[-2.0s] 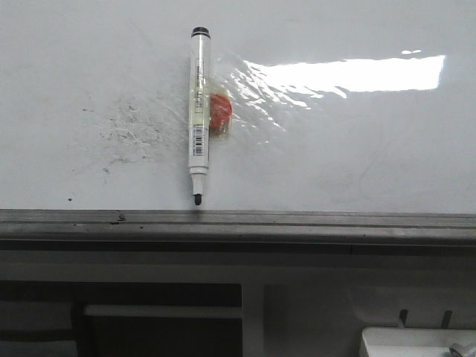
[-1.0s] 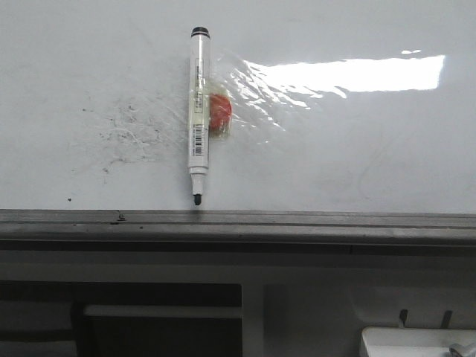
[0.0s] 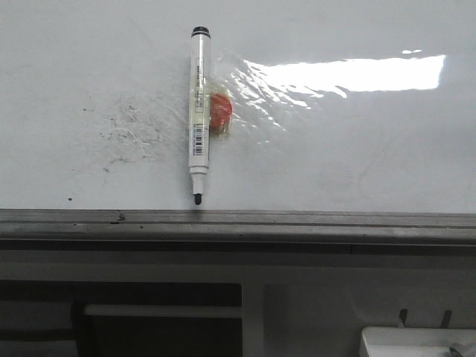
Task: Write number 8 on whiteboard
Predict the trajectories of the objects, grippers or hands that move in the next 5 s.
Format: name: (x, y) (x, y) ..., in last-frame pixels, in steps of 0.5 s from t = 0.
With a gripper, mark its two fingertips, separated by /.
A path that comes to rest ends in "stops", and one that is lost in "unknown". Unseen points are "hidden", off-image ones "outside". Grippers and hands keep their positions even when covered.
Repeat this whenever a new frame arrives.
white marker with taped red magnet: (203, 114) (203, 114) (203, 114) (206, 113) (223, 94) (220, 29) (222, 37) (330, 18) (421, 3) (406, 14) (373, 23)
left gripper: outside outside (190, 128)/(163, 47) (221, 153)/(224, 87) (219, 166)/(215, 109) (197, 133)/(182, 80) (193, 152)/(182, 95) outside outside outside outside

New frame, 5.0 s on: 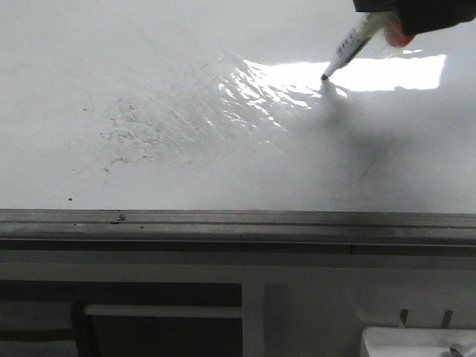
white marker with taped red magnet: (372, 24) (353, 65) (419, 81) (391, 71) (370, 33) (392, 65) (411, 92) (416, 100) (430, 113) (414, 130) (369, 129)
left gripper: outside outside outside outside outside outside (80, 123)/(116, 78) (368, 249)/(320, 167) (443, 245)/(398, 175) (434, 252)/(389, 181) (389, 220)/(346, 164)
right gripper: (402, 22)/(357, 4) (388, 58)/(328, 43) (417, 59)/(394, 55) (391, 51)/(365, 50) (385, 7)/(351, 4) (407, 20)/(378, 9) (424, 31)/(399, 13) (433, 37)/(403, 18) (451, 54)/(415, 28) (404, 83)/(376, 54) (385, 86)/(357, 52)

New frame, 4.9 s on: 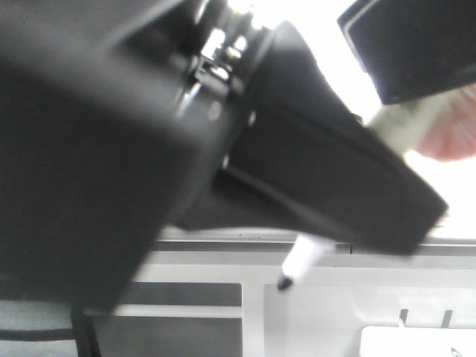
white marker with taped red magnet: (408, 132) (214, 114) (205, 94) (222, 98) (235, 134) (238, 141) stops
left gripper: (428, 231)/(383, 171) (232, 180)/(197, 138) (217, 145)/(236, 110) (235, 135)/(248, 91) (249, 117)/(243, 65) outside outside outside outside outside outside

